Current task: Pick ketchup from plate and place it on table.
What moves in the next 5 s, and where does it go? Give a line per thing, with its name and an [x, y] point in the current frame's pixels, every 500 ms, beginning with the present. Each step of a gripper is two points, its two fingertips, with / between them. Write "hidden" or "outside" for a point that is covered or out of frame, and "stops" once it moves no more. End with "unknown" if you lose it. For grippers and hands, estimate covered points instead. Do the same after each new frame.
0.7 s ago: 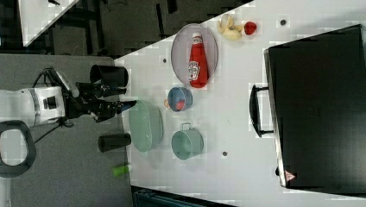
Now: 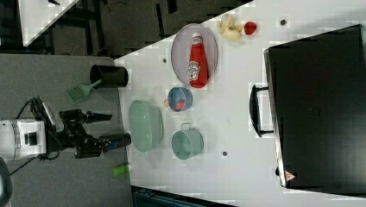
red ketchup bottle: [198, 63] [198, 63] [198, 63] [198, 63] [198, 63] [198, 62] [198, 61] [198, 59] [187, 60] [170, 66] [144, 78]
black robot gripper: [112, 117]/[117, 144] [137, 110]/[141, 127] [162, 102]/[166, 110] [179, 92]/[184, 94] [186, 78]/[192, 80] [192, 73]/[200, 74] [199, 73]/[206, 73] [202, 72]/[209, 72] [191, 73]/[199, 73] [173, 80]/[182, 80] [146, 96]/[158, 95]

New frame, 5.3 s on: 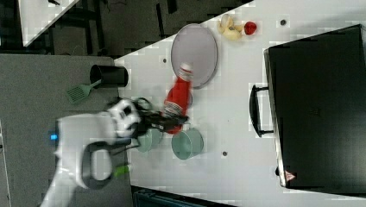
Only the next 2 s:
red ketchup bottle: [178, 102] [201, 107] [222, 112] stops
black robot gripper: [177, 118]/[188, 119] [198, 123]/[207, 124] [213, 126]/[222, 127] [178, 109]/[192, 118] [160, 100]/[176, 113]

